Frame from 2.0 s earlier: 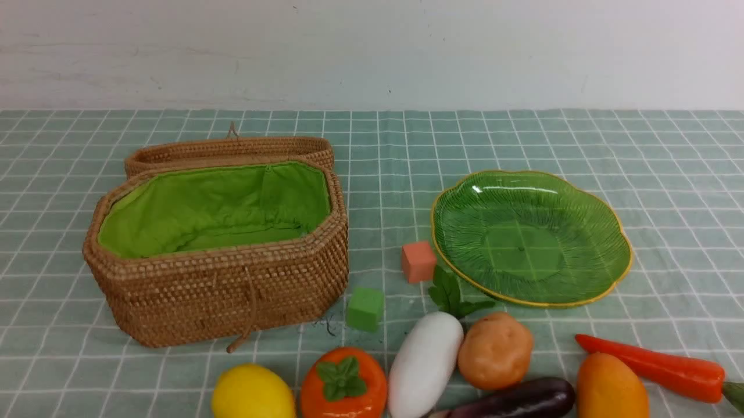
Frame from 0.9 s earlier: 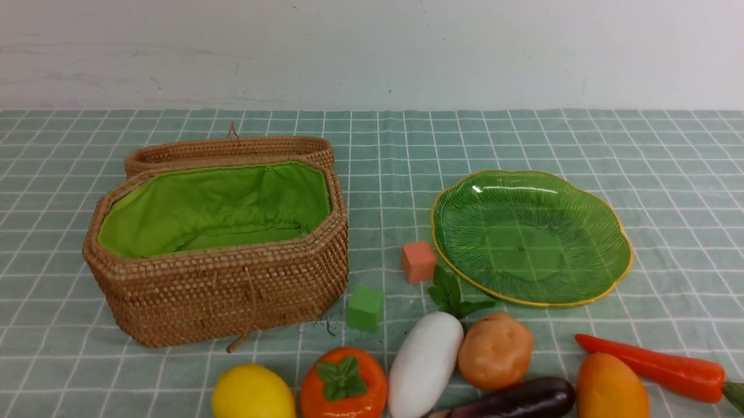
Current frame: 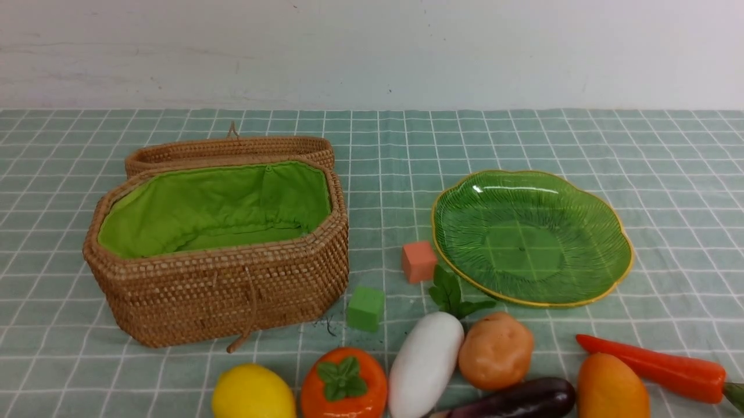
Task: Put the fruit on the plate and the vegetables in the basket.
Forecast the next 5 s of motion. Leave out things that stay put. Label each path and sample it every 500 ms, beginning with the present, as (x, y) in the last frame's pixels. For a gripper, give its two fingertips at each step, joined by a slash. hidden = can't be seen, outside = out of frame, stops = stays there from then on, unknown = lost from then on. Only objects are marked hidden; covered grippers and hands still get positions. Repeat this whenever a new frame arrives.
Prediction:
orange mango: (611, 392) (611, 392) (611, 392) (611, 392) (611, 392) (614, 394) (622, 391) (625, 374) (602, 232) (577, 239) (565, 242)
robot's right gripper: outside outside (665, 348)/(689, 334) (630, 382)/(706, 387) (586, 385)/(654, 406) (584, 390)/(644, 404) (591, 391)/(653, 403) (595, 364)/(656, 376) (571, 208)/(626, 214) (551, 226)/(596, 232) (583, 204)/(643, 202)

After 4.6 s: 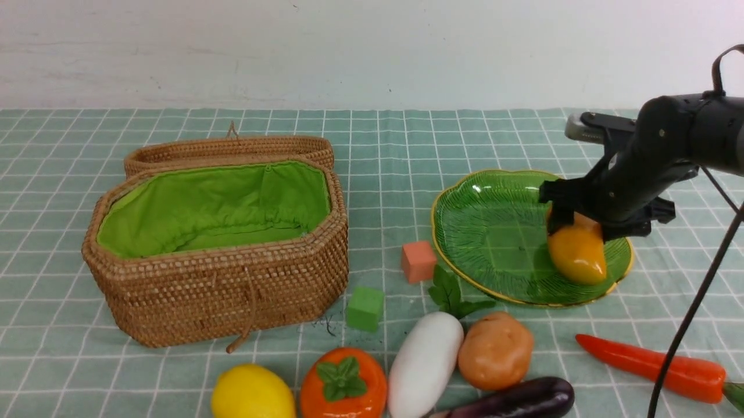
orange mango: (577, 246) (562, 241) (554, 239) (571, 250) (572, 251) (560, 244) stops
red-orange carrot: (666, 369) (666, 369) (665, 370) (663, 356) (619, 271) (364, 222) (266, 147) (237, 175) (226, 245) stops
robot's right gripper: (552, 228)/(598, 234) (606, 212)/(666, 202) (668, 391)/(697, 348) (668, 413)/(685, 389) (604, 269)/(626, 253) (348, 250)/(367, 230) (249, 155)/(271, 138) (217, 200)/(235, 177) (224, 201)/(262, 158) (399, 186)/(430, 154) (515, 335)/(549, 305)

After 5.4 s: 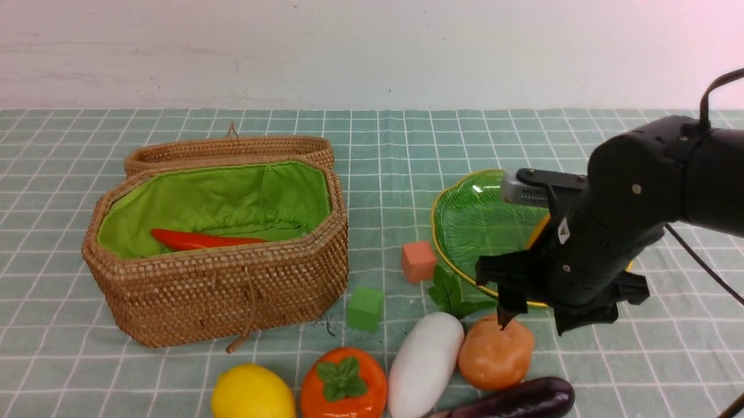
purple eggplant: (509, 404) (509, 404) (509, 404) (432, 328) (303, 202) (228, 163) (230, 235) hidden hidden hidden hidden
brown potato: (495, 351) hidden hidden hidden hidden (495, 351) (495, 351) (495, 351) (495, 351) (492, 349) (476, 343)
white radish with leaves: (428, 354) (428, 354) (428, 354) (428, 354) (428, 354) (428, 354) (428, 354) (428, 354) (428, 354) (425, 353) (412, 348)
robot's right gripper: (498, 318)/(551, 322) outside/(505, 374) outside/(473, 403) outside (320, 243)/(325, 207) (181, 183)/(196, 156) (171, 188)/(211, 140) (366, 185)/(388, 141) (519, 259)/(562, 230) (484, 327)/(538, 331) (455, 343)/(509, 358)

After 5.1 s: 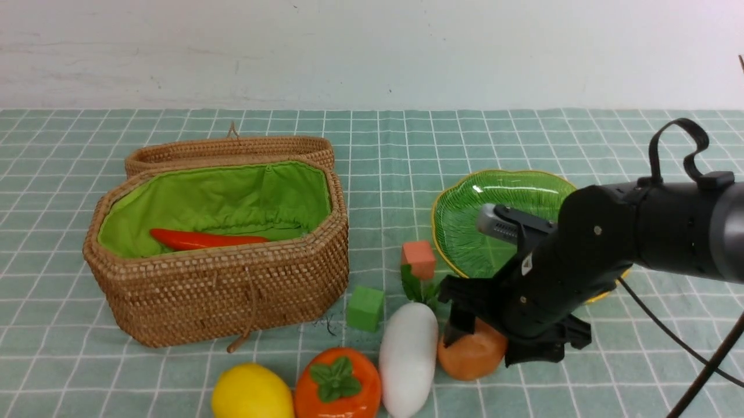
brown potato: (474, 343) (488, 343) (507, 311) (414, 200) (295, 161) (278, 209) (287, 226) stops
white radish with leaves: (410, 347) (412, 348) (415, 348) (415, 348) (415, 348) (415, 348) (415, 348) (415, 348) (418, 348) (427, 342) (429, 340)
robot's right gripper: (453, 344)/(507, 359) (457, 349)/(510, 356) (493, 336)/(548, 335) (406, 182)/(461, 172) (230, 190)/(282, 175) (249, 186)/(308, 167) (422, 160)/(484, 156) (394, 323)/(448, 323) (391, 348)/(441, 347) (430, 256)/(431, 256) (382, 306)/(443, 300)

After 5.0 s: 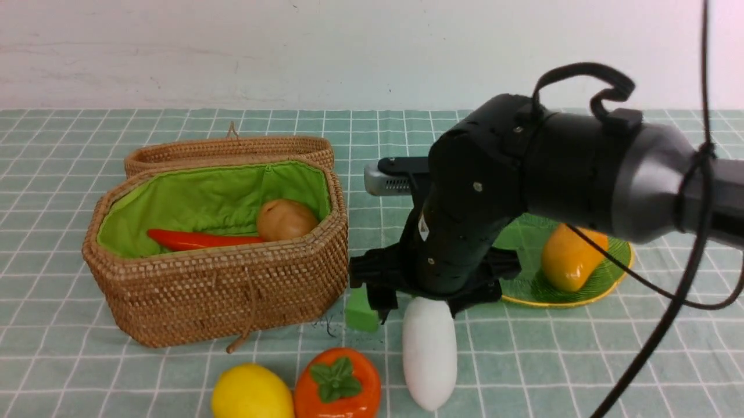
white radish with leaves: (429, 340) (435, 340) (422, 137) (270, 79) (241, 204) (186, 209) stops
robot's right gripper: (380, 311)/(445, 305) (414, 378)/(462, 366) (389, 166)/(443, 153) (245, 133)/(294, 122) (245, 178)/(304, 165) (476, 41)/(476, 41) outside outside outside outside outside

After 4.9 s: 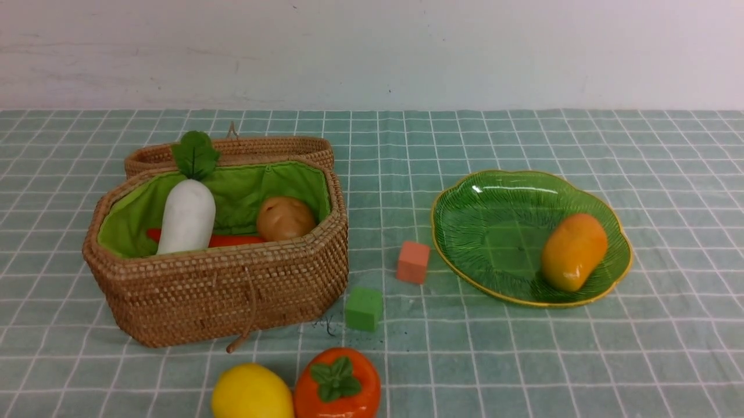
robot's left gripper: outside outside outside outside outside outside outside outside outside outside outside/(185, 406)

